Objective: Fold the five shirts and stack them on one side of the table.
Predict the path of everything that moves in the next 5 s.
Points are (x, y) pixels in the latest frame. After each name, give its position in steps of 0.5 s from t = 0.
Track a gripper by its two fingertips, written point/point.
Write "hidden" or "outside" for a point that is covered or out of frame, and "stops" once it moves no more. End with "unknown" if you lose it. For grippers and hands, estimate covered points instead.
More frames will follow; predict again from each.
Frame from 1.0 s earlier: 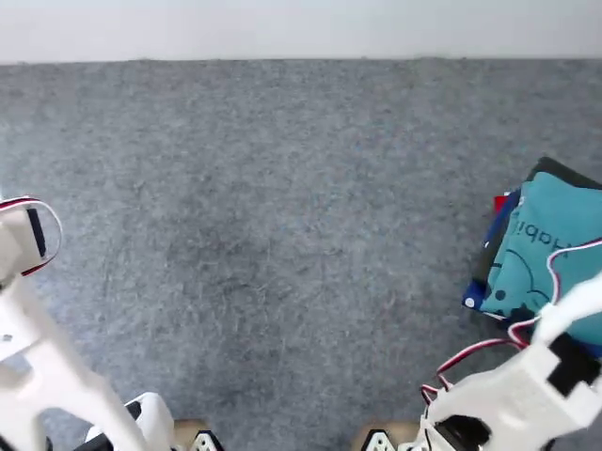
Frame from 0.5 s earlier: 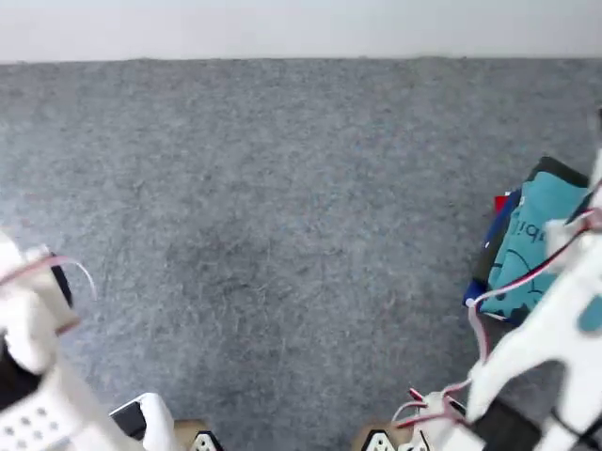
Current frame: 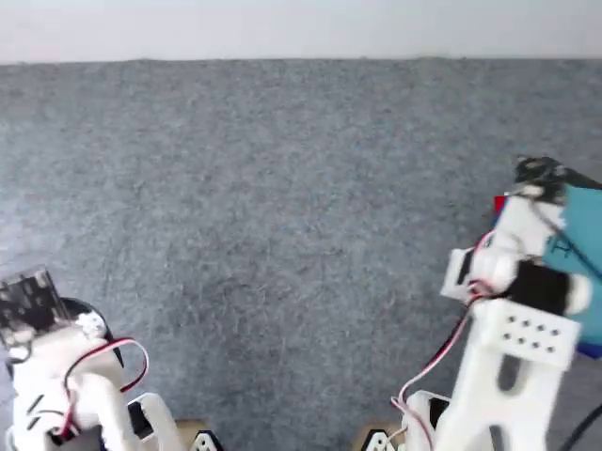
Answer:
left gripper: (68, 315)/(58, 319) (102, 304)/(92, 307) (137, 293)/(126, 294) (171, 282)/(160, 282) (171, 291)/(160, 291) (170, 300)/(160, 300) stops
right gripper: (504, 221)/(515, 225) (487, 247)/(497, 251) (469, 274)/(479, 277) (451, 301)/(462, 303) (443, 299)/(454, 301) (435, 298)/(446, 299) stops

